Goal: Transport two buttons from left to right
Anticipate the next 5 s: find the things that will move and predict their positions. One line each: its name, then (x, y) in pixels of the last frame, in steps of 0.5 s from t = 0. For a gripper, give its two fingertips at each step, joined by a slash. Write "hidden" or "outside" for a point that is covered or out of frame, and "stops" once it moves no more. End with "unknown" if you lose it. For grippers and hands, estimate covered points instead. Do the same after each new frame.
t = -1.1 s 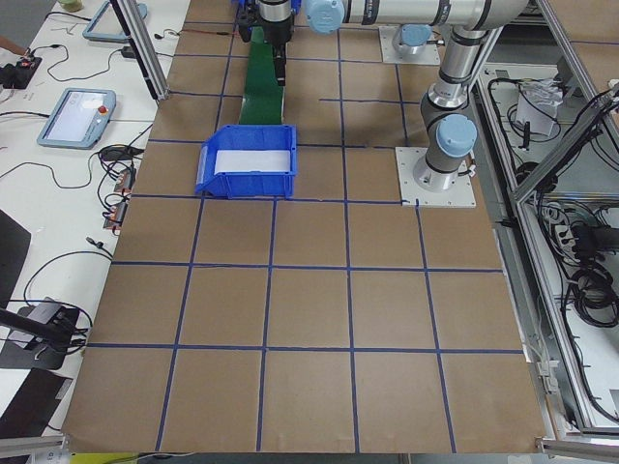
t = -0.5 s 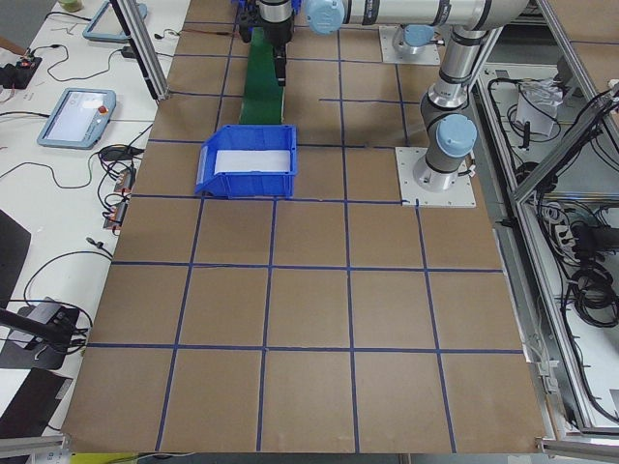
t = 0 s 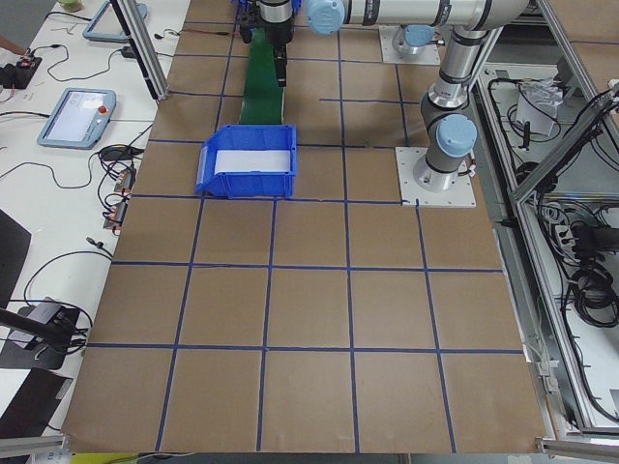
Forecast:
robot's right gripper: (278, 31)/(258, 30) (275, 31)/(261, 31) (267, 23)/(259, 22) outside outside outside outside outside outside outside outside

